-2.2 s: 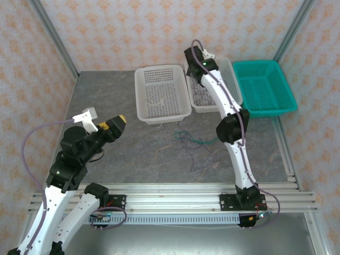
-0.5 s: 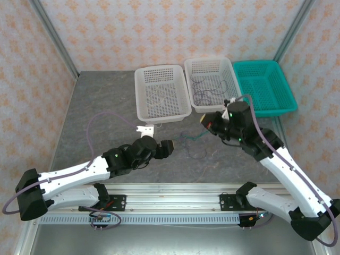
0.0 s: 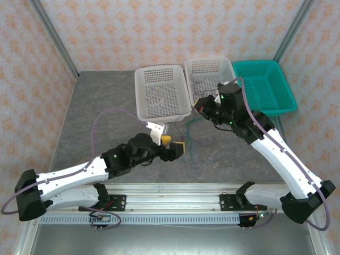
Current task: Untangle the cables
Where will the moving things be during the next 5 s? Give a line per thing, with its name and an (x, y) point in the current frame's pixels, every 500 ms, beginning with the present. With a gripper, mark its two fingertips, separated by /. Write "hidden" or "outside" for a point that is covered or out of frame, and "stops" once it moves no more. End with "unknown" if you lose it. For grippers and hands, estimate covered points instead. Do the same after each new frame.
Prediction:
purple cable: (192, 132) (195, 138) (181, 124) (177, 139) (171, 141) (167, 131) (164, 121) (154, 114) (130, 113) (132, 122) (136, 132)
green cable: (191, 134) (192, 137) (178, 144) (169, 152) (160, 156) (172, 150) (185, 143) (199, 138) (218, 138) (224, 136) (230, 135)
green cable: (189, 134) (189, 136) (176, 144) (166, 152) (158, 155) (170, 150) (183, 144) (198, 140) (217, 139) (221, 137) (225, 134)
robot's left gripper: (171, 138)/(184, 144) (183, 119)/(183, 120) (179, 91)/(180, 91) (178, 96)/(178, 96) (176, 95)/(176, 96) (168, 104)/(168, 104) (165, 99)/(165, 99) (111, 96)/(112, 96) (97, 91)/(97, 91) (91, 85)/(91, 85) (119, 92)/(119, 92)
robot's right gripper: (196, 104)/(196, 104) (195, 103)/(197, 104) (190, 122)/(202, 123) (167, 142)/(178, 139) (158, 155)/(167, 152) (165, 158)/(175, 153) (157, 153)/(165, 151) (202, 128)/(203, 129) (217, 141)/(219, 144) (208, 132)/(216, 146) (180, 123)/(192, 129)

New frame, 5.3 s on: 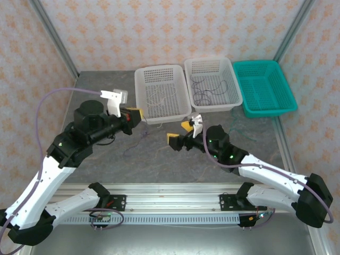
purple cable: (138, 138) (146, 137) (151, 132) (189, 83) (210, 58) (206, 69) (203, 86) stops
green cable: (234, 134) (233, 134) (233, 134) (227, 136) (224, 137) stops
green cable: (227, 133) (226, 133) (226, 133) (220, 135) (217, 137) stops
robot's left gripper: (141, 110)/(142, 110) (150, 114)/(151, 114) (140, 111)/(150, 114) (129, 114)/(141, 121) (128, 119)/(140, 126) (127, 121)/(139, 128) (124, 122)/(135, 128) (134, 123)/(146, 128) (155, 133)/(169, 139) (168, 140)/(183, 147) (169, 140)/(184, 147)
robot's right gripper: (168, 134)/(181, 124) (148, 144)/(155, 129) (156, 119)/(156, 119) (193, 58)/(193, 58) (216, 18)/(216, 18) (206, 42)/(206, 42) (197, 69)/(207, 72) (195, 75)/(211, 77) (213, 107)/(233, 111) (201, 139)/(215, 145) (194, 146)/(203, 149)

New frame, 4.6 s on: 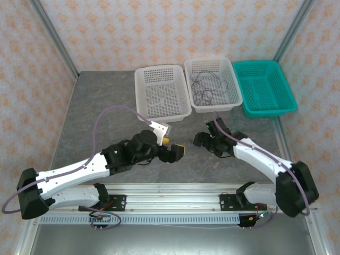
green cable: (224, 137) (224, 137) (234, 131) (212, 130) (195, 133) (179, 133) (183, 133) (239, 133) (243, 125) (248, 116) (250, 109)
green cable: (217, 137) (217, 137) (227, 128) (205, 129) (191, 131) (171, 131) (146, 135) (114, 133) (130, 138) (147, 142) (148, 142)
robot's left gripper: (169, 140)/(184, 147) (169, 139)/(184, 146) (171, 137)/(186, 143) (173, 133)/(187, 131) (170, 128)/(182, 121) (164, 124)/(165, 124) (120, 127)/(120, 127) (103, 131)/(103, 131) (107, 132)/(107, 132) (132, 143)/(132, 143) (132, 141)/(132, 141)
robot's right gripper: (197, 141)/(211, 147) (198, 148)/(204, 149) (212, 142)/(212, 142) (196, 143)/(197, 143) (180, 146)/(180, 147) (183, 145)/(183, 145) (210, 140)/(210, 140) (235, 138)/(235, 138) (229, 139)/(230, 139) (239, 111)/(239, 111) (248, 99)/(248, 99)

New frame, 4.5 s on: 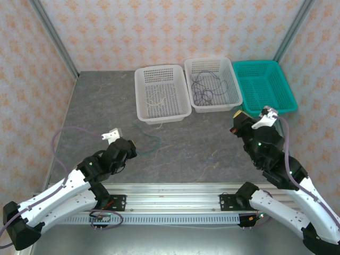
green cable: (248, 116) (250, 109) (252, 102) (251, 96) (250, 91) stops
green cable: (147, 142) (148, 142) (149, 142) (149, 142) (150, 142) (152, 142) (161, 145) (172, 149) (173, 147) (177, 138) (202, 112)
robot's left gripper: (131, 143)/(132, 143) (132, 141)/(132, 141) (132, 141)/(132, 141) (131, 140)/(131, 140) (132, 140)/(132, 140) (133, 140)/(133, 140) (146, 139)/(146, 139) (158, 141)/(158, 141) (160, 137)/(160, 137) (149, 136)/(159, 135) (138, 131)/(150, 133)
robot's right gripper: (239, 112)/(239, 112) (248, 99)/(248, 99) (254, 106)/(255, 106) (252, 91)/(252, 91) (251, 84)/(259, 90) (263, 84)/(271, 97) (210, 112)/(219, 114) (188, 147)/(195, 158) (184, 150)/(187, 157) (184, 143)/(184, 143) (211, 108)/(211, 108)

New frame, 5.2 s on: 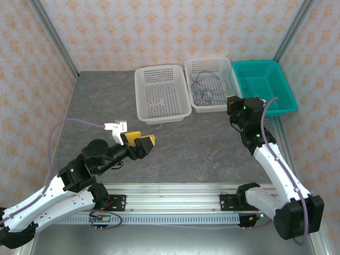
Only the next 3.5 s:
green cable: (217, 97) (235, 88) (247, 82) (251, 89) stops
robot's left gripper: (141, 133)/(154, 136) (143, 134)/(157, 138) (144, 133)/(160, 138) (143, 133)/(160, 136) (122, 128)/(144, 128) (105, 127)/(128, 125) (96, 129)/(117, 125) (93, 127)/(112, 123)
robot's right gripper: (229, 98)/(229, 98) (256, 98)/(256, 98) (269, 86)/(269, 87) (264, 81)/(264, 99) (240, 92)/(253, 103) (231, 124)/(249, 128) (233, 118)/(250, 123) (233, 117)/(250, 122)

